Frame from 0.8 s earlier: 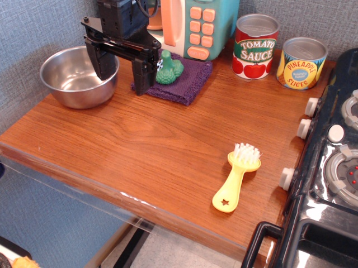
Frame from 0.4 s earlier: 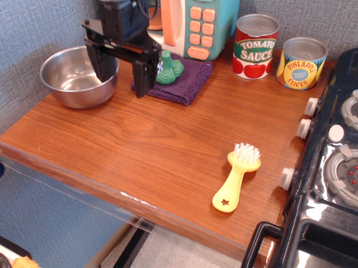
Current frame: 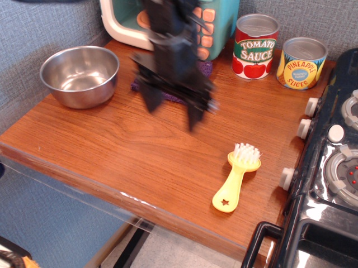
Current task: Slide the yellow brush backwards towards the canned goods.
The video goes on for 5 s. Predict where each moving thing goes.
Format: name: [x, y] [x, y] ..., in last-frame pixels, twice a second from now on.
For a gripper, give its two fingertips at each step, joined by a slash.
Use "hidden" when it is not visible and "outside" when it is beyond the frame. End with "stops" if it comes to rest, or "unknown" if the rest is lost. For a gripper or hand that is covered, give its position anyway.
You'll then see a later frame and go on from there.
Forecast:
yellow brush with white bristles: [237, 176] [237, 176] [237, 176] [238, 176] [251, 149] [268, 114] [268, 95] [251, 97] [254, 100] stops
black robot gripper: [151, 113]/[192, 131] [204, 162]/[246, 185] [213, 183]/[257, 205] [218, 188]/[255, 205] [233, 162]/[264, 175] [251, 128]/[276, 138] [253, 108]/[274, 116] [237, 108]/[256, 114] [240, 106]/[269, 116] [239, 80]/[278, 93] [227, 80]/[268, 95]

